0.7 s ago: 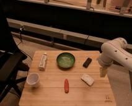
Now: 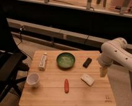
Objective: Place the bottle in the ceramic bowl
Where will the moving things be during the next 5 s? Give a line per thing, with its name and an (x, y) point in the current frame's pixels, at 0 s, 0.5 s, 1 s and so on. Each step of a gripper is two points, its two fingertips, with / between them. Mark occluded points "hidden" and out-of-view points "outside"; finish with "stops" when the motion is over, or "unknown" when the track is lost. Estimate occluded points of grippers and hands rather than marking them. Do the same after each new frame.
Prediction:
robot's right gripper: (101, 77)/(97, 62) (101, 77)/(97, 62) (101, 77)/(97, 62) (100, 77)/(96, 62) (99, 76)/(94, 61) (96, 75)/(91, 60) (93, 73)/(87, 59) (92, 72)/(84, 59) (86, 71)/(78, 58) (82, 70)/(72, 58) (75, 69)/(64, 58)

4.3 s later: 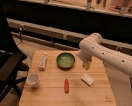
robot's right gripper: (85, 70)/(76, 58) (77, 69)/(67, 58) (72, 68)/(60, 58) (67, 67)/(56, 58) (63, 66)/(51, 58) (60, 66)/(48, 58) (58, 66)/(46, 58) (57, 66)/(45, 59) (55, 66)/(43, 59) (54, 65)/(42, 59) (54, 65)/(42, 59)

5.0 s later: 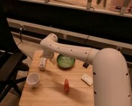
robot's right gripper: (54, 65)/(42, 59) (53, 66)/(41, 60) (53, 66)/(41, 61) (52, 66)/(40, 61) (52, 66)/(40, 62) (52, 66)/(39, 62) (51, 67)/(39, 63) (51, 67)/(38, 63) (50, 67)/(38, 64) (50, 67)/(38, 64) (49, 67)/(37, 64)

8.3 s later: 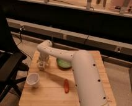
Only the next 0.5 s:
robot's right gripper: (48, 67)/(38, 64) (45, 65)/(42, 65)

